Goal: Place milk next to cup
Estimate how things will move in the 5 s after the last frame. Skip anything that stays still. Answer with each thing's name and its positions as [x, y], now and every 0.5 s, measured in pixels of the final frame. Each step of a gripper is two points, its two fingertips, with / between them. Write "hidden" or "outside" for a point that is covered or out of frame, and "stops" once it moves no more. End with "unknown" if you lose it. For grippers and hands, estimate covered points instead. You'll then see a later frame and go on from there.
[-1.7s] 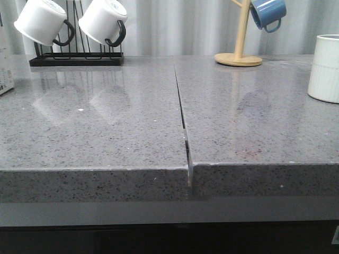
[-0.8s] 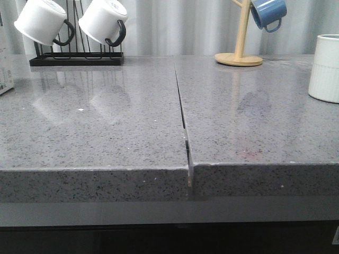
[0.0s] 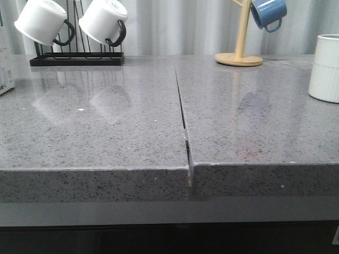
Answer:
white HOME mug: [329, 69] [329, 69] [329, 69] [329, 69] [328, 62] [246, 38] [198, 62] [191, 72] stops
robot's right gripper: outside outside outside outside outside [267, 42]/[269, 42] [217, 72]/[219, 71] [212, 74]/[222, 74] [240, 64]/[251, 63] outside outside

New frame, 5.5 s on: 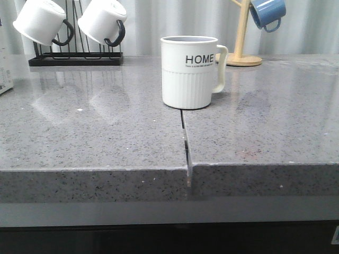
blue and white milk carton: [4, 57] [4, 57] [4, 57] [4, 57] [4, 56] [6, 45] [33, 34] [90, 44] [109, 52] [113, 53] [114, 53]
robot's left gripper: outside outside outside outside outside/[9, 37] outside/[0, 28] [34, 7]/[62, 3] [106, 31]/[133, 25] [128, 41]/[156, 36] [122, 48]/[167, 38] [85, 32]/[132, 21]

